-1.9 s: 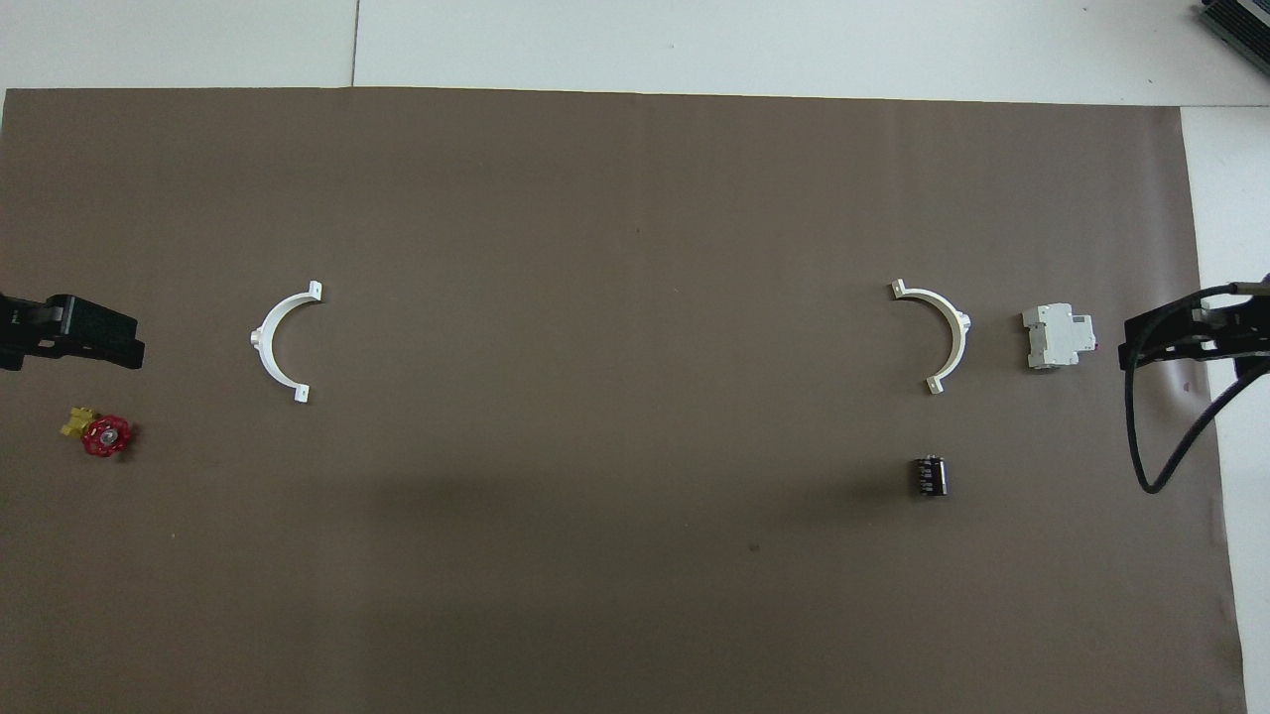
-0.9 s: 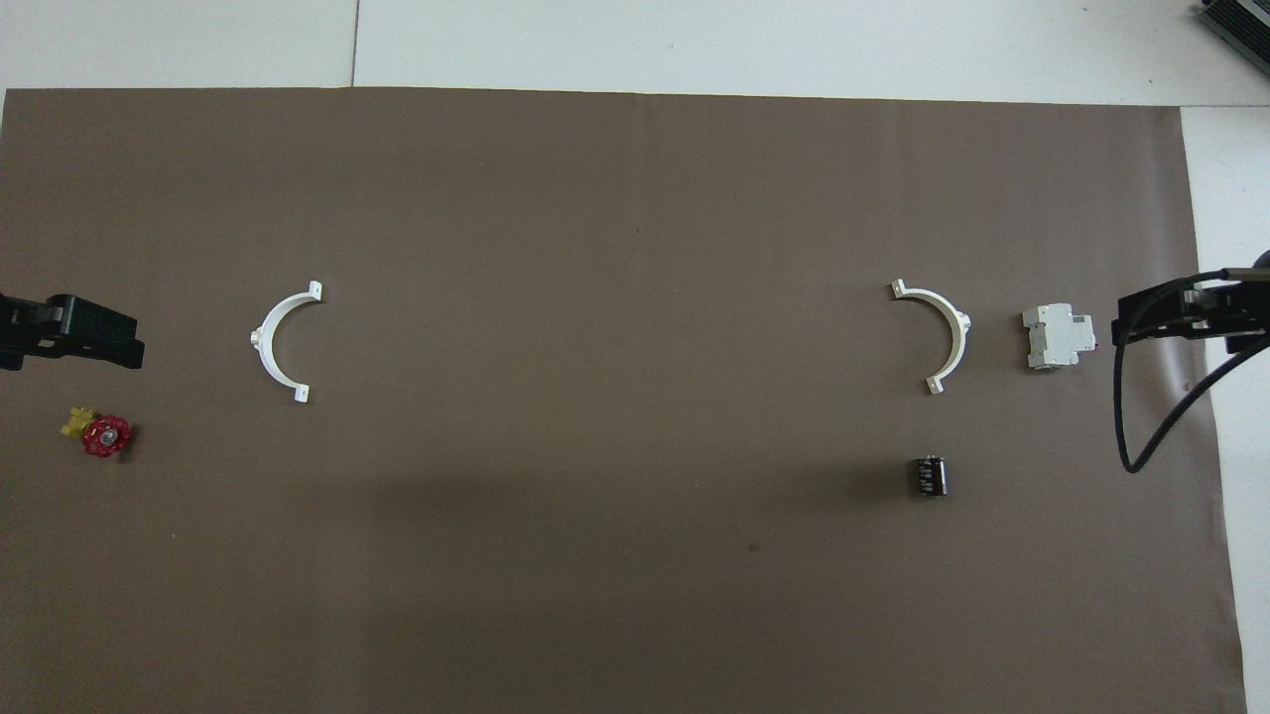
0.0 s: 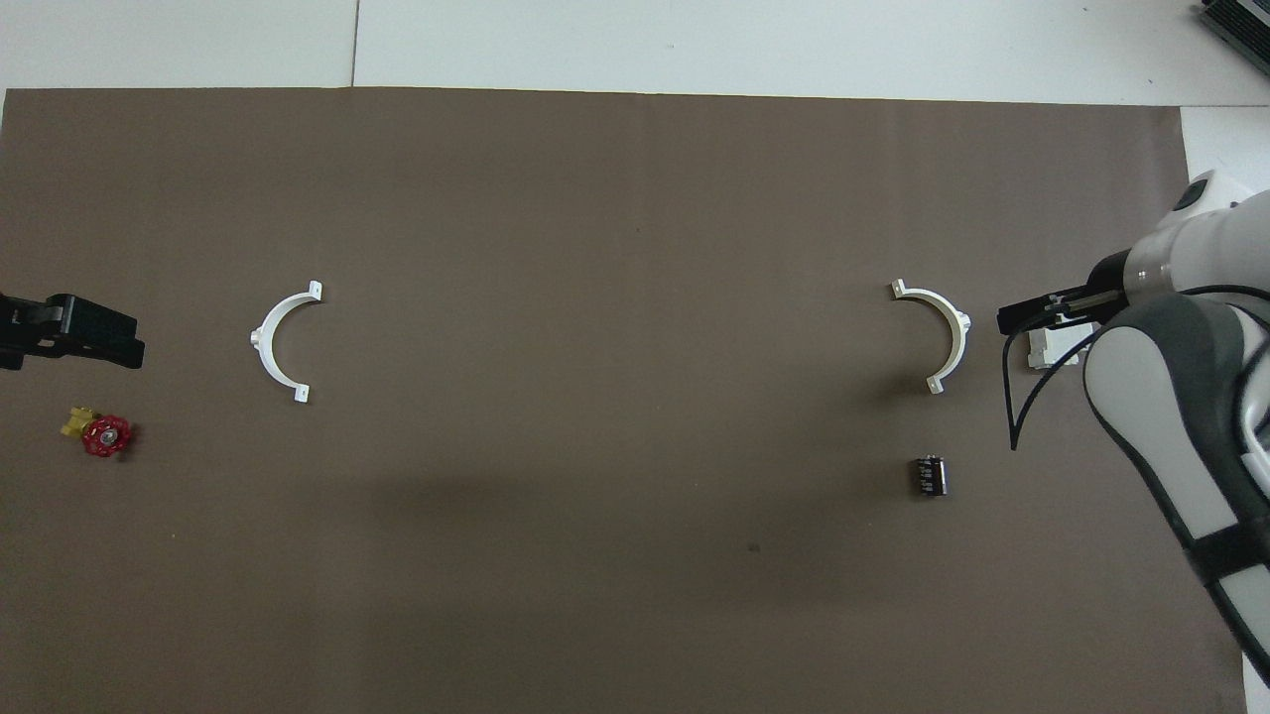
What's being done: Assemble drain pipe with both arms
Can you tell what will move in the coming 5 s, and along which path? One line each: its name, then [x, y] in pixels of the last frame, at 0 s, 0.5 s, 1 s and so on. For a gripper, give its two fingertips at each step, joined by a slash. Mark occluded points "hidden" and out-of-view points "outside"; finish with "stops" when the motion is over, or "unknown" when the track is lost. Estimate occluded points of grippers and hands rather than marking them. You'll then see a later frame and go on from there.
white half-ring pipe clamp: [935, 335] [935, 335] [935, 335] [930, 337] [819, 314] [757, 321] [651, 355] [634, 368] stops
robot's right gripper: [1090, 305]/[1013, 319] [1010, 292]/[948, 313] [973, 303]/[934, 319] [963, 312]/[950, 317] [868, 285]/[853, 289] [723, 321]/[709, 325] [675, 341]/[661, 345] [675, 345]/[660, 350] [725, 316]/[660, 330] [916, 277]/[836, 277] [1102, 310]/[1014, 305]

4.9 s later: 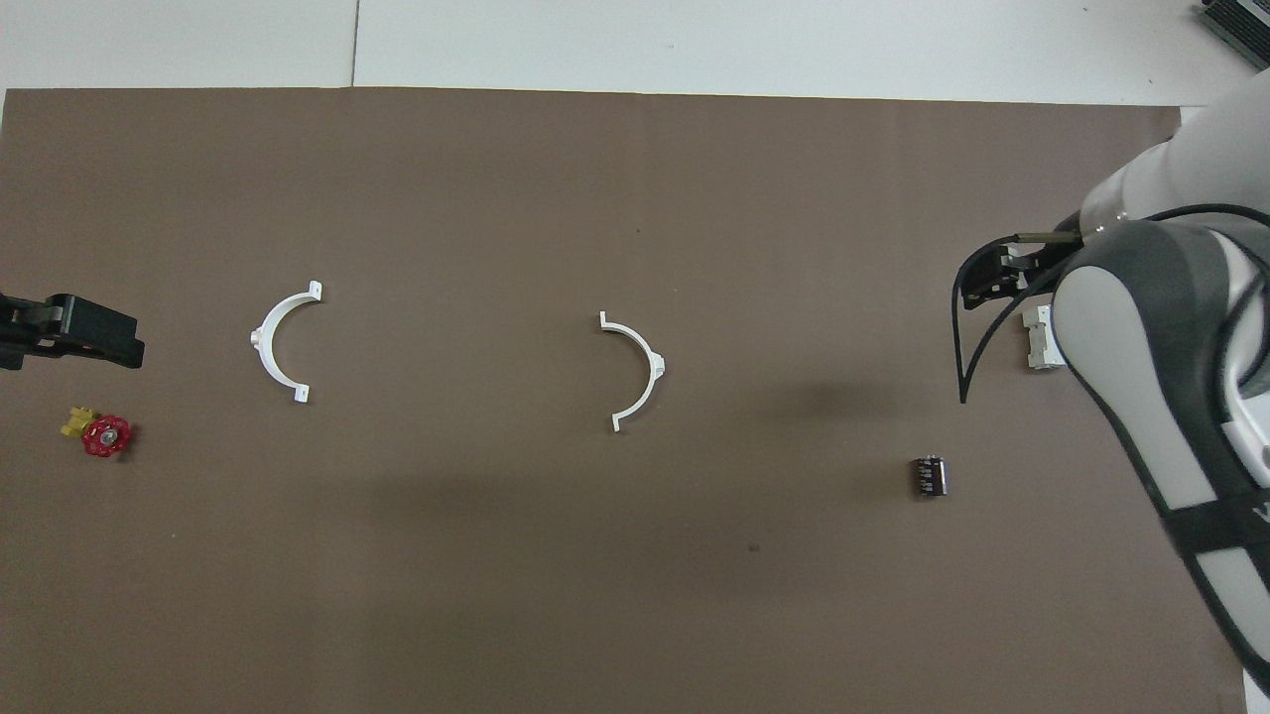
white half-ring pipe clamp: [286, 341] [286, 341] [286, 341] [286, 341] [286, 341] [286, 341] [286, 341] [286, 341] [290, 339] [323, 329] [448, 323]
robot's left gripper: [124, 352]/[10, 355] [128, 311]/[19, 316] [228, 331]/[142, 338] [267, 332]/[194, 352] [289, 326]/[220, 344] [291, 328]/[221, 342] [294, 334]/[224, 345] [292, 335]/[230, 345] [270, 339]/[262, 341] [287, 322]/[281, 323] [446, 341]/[440, 344]
robot's right gripper: [1069, 301]/[982, 297] [1199, 346]/[1109, 339] outside/[1197, 367] outside/[1184, 380] outside/[1178, 381] [1268, 378]/[1160, 379] stops

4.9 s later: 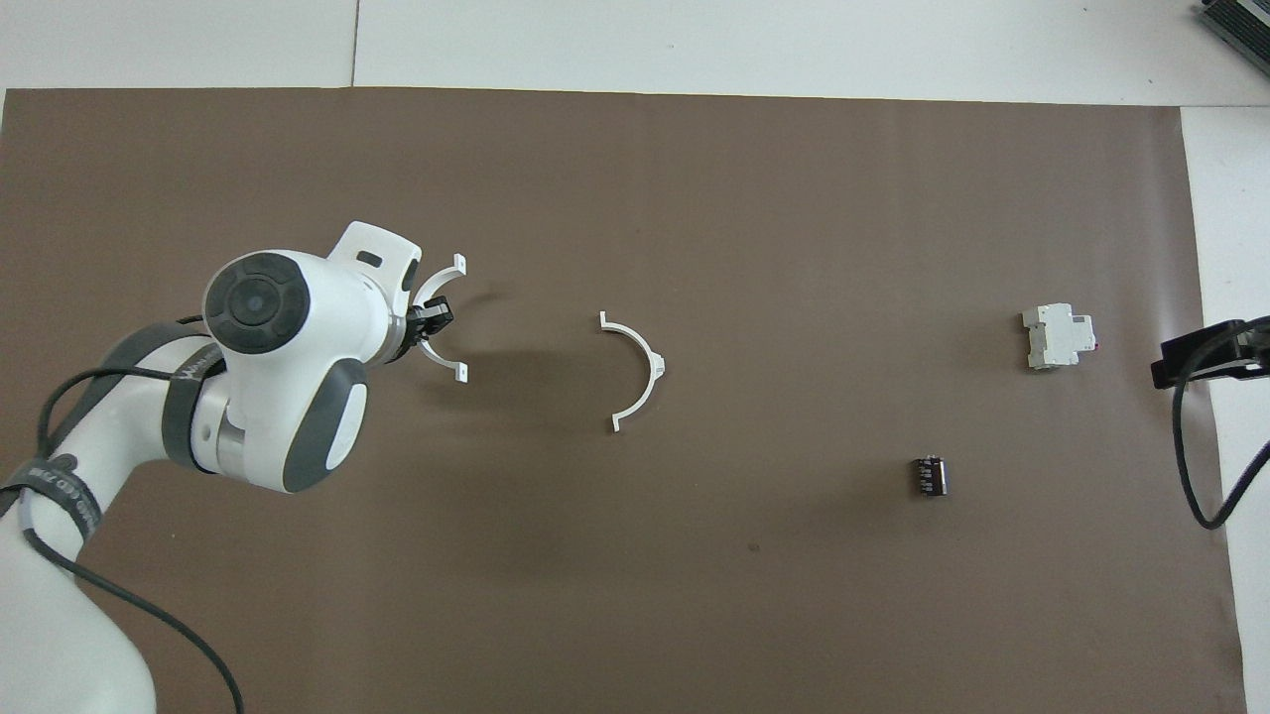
white half-ring pipe clamp: [435, 317] [497, 344] [560, 371] [575, 378] [580, 380] stops
robot's left gripper: [414, 328]/[408, 330] [514, 373]/[508, 376] [547, 389]/[542, 392] [555, 393]/[550, 396] [563, 395]/[558, 398] [556, 390]/[551, 393] [559, 385]/[554, 388] [568, 395]/[563, 398] stops

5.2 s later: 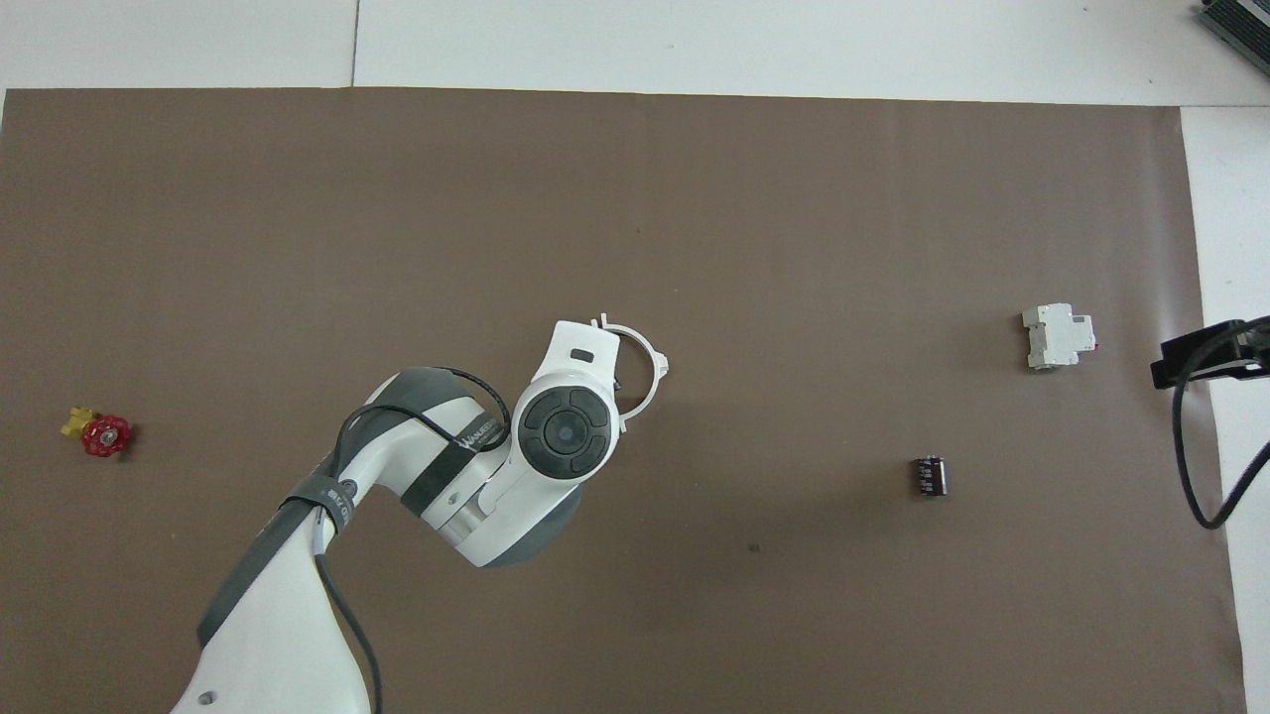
robot's left gripper: [566, 393]/[561, 396] [566, 393]/[561, 396] [565, 388]/[560, 391] [566, 385]/[561, 388] [579, 376]/[540, 399] [590, 370]/[531, 405] [559, 347]/[498, 383] [412, 334]/[326, 357] [106, 360]/[4, 367] [77, 342]/outside [116, 329]/outside

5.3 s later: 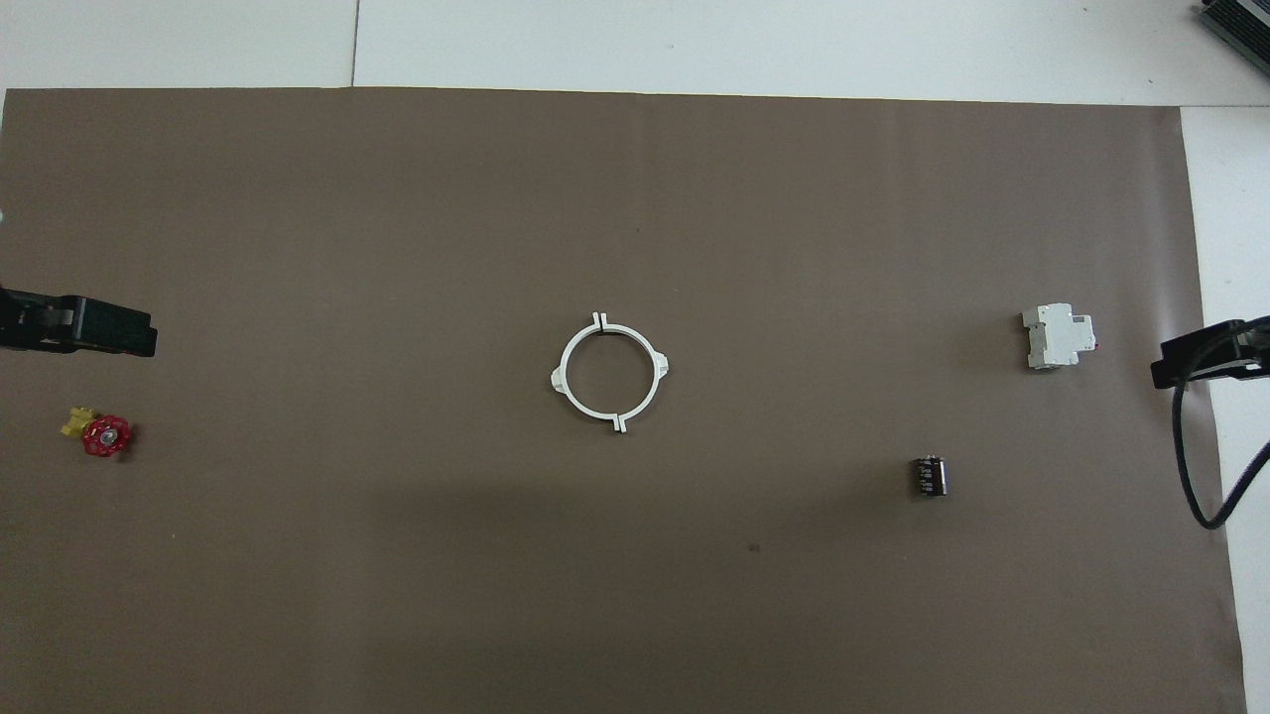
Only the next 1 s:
robot's left gripper: [124, 336]/[3, 333] [112, 351]/outside [144, 355]/[19, 362]

